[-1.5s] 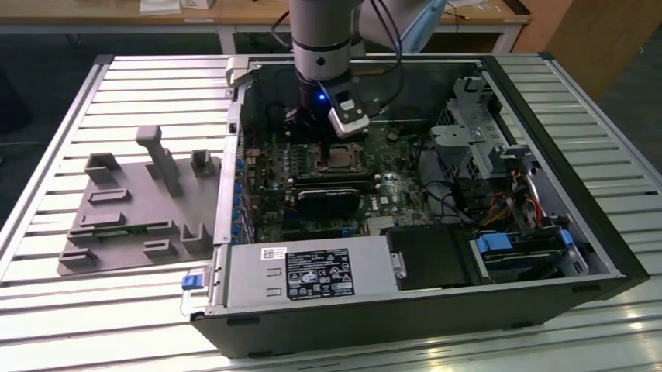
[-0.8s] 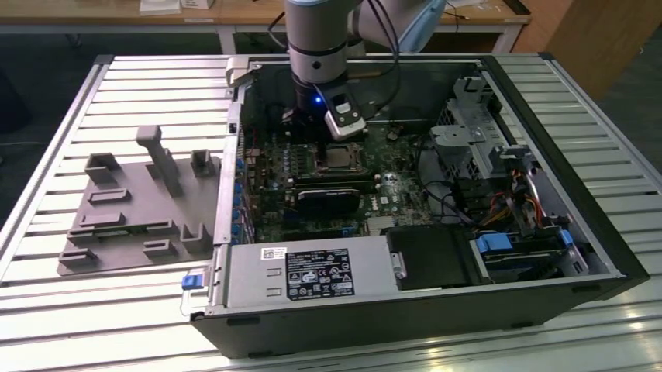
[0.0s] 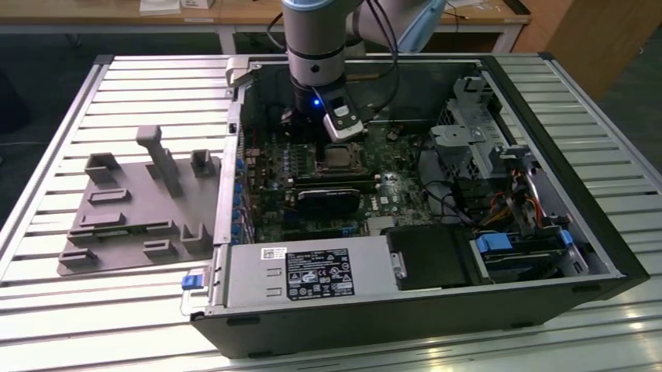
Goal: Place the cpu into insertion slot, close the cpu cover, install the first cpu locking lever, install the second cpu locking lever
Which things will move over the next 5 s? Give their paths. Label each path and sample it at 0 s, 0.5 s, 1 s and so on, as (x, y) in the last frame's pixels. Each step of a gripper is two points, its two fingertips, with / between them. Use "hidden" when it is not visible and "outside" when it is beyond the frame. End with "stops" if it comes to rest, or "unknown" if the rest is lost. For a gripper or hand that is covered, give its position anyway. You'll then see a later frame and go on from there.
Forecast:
gripper: (322, 159)/(322, 159) (322, 159)/(322, 159) (322, 157)/(322, 157) (324, 157)/(324, 157) (331, 157)/(331, 157) (337, 157)/(337, 157) (338, 155)/(338, 155) (338, 151)/(338, 151) stops

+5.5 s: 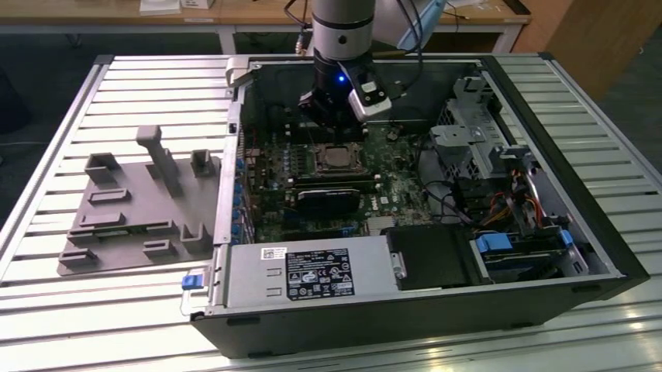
gripper: (339, 146)/(339, 146) (335, 146)/(335, 146) (329, 147)/(328, 147) (319, 147)/(319, 147) (309, 148)/(309, 148) (308, 147)/(308, 147) (308, 145)/(308, 145) (306, 144)/(306, 144) (303, 139)/(303, 139) (299, 136)/(299, 136) (297, 130)/(297, 130)

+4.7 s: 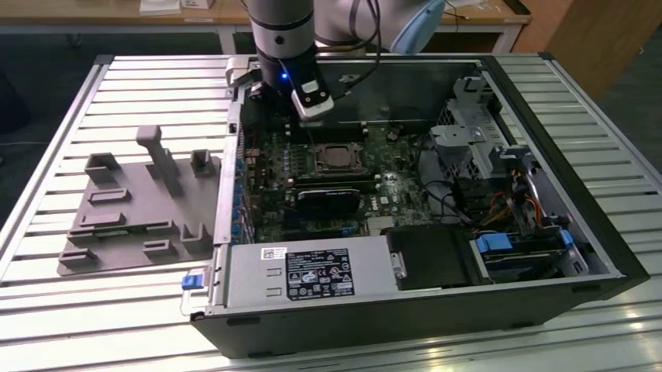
metal CPU locking lever: (310, 135) (311, 135) (311, 135) (311, 135) (318, 136) (326, 137) stops
gripper: (298, 134)/(298, 134) (297, 129)/(297, 129) (297, 127)/(297, 127) (300, 127)/(300, 127) (307, 127)/(307, 127) (314, 127)/(314, 127) (319, 126)/(319, 126) (320, 126)/(320, 126) (321, 127)/(320, 127) (322, 129)/(322, 129) (325, 131)/(325, 131)

